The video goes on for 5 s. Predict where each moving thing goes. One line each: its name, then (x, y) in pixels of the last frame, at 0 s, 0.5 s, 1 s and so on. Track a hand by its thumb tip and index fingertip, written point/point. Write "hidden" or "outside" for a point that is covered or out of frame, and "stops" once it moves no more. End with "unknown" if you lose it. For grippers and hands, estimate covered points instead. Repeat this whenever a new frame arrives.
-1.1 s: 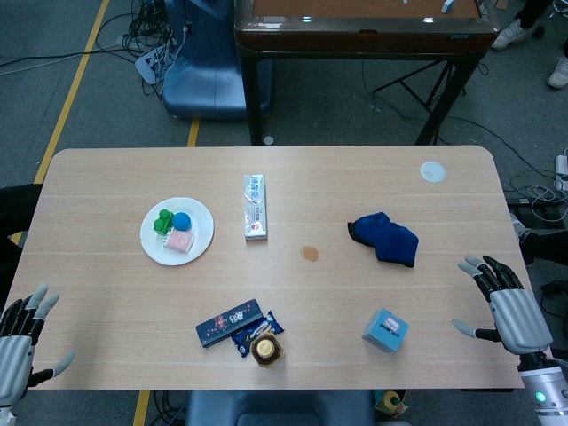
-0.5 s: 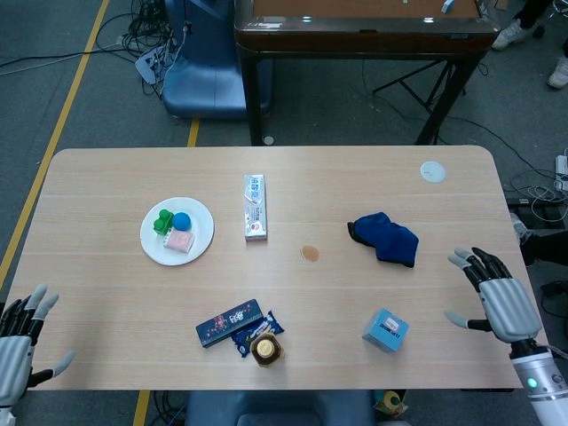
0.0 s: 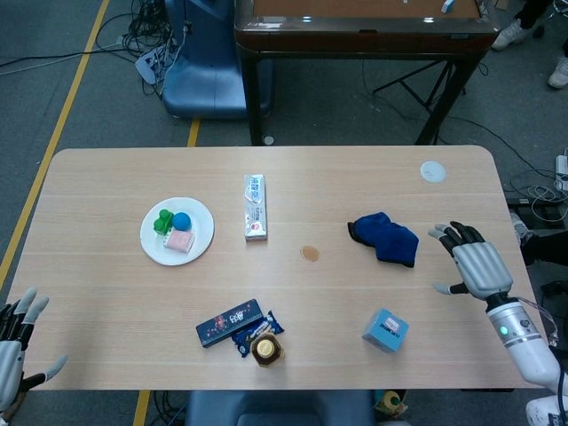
dark blue cloth: (385, 239) (385, 239) (385, 239) (385, 241) (364, 246) (329, 251) (315, 260) (323, 254) (328, 249) (298, 272) (313, 258)
left robot hand: (66, 357)/(47, 298) (65, 357)/(46, 298) (63, 356)/(44, 297) (59, 357)/(39, 300) (58, 357)/(37, 301) (58, 359)/(37, 302) (55, 360)/(34, 303) (55, 361)/(34, 304) stops
right robot hand: (433, 285)/(429, 233) (424, 263)/(420, 213) (398, 256)/(393, 211) (386, 255)/(384, 222) (361, 255)/(360, 229) (328, 258)/(325, 233) (315, 268)/(310, 243) (324, 259)/(318, 236) (328, 256)/(323, 234) (296, 280)/(290, 256) (313, 264)/(307, 241)

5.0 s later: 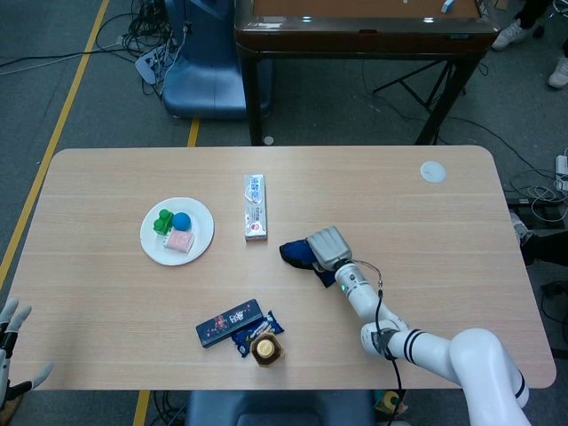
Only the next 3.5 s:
dark blue cloth: (313, 258) (328, 243) (300, 265) (299, 269) (332, 248) (377, 239) (387, 244) (387, 246)
left robot hand: (52, 363)/(30, 307) (54, 362)/(32, 306) (52, 365)/(29, 308) (53, 364)/(31, 308) (55, 364)/(34, 307) (58, 363)/(37, 306) (61, 361)/(42, 304) (64, 357)/(46, 299)
right robot hand: (313, 264)/(307, 241) (329, 247)/(324, 225) (296, 272)/(290, 249) (298, 277)/(291, 253) (333, 253)/(328, 230) (378, 246)/(376, 219) (400, 251)/(398, 204) (429, 271)/(430, 215)

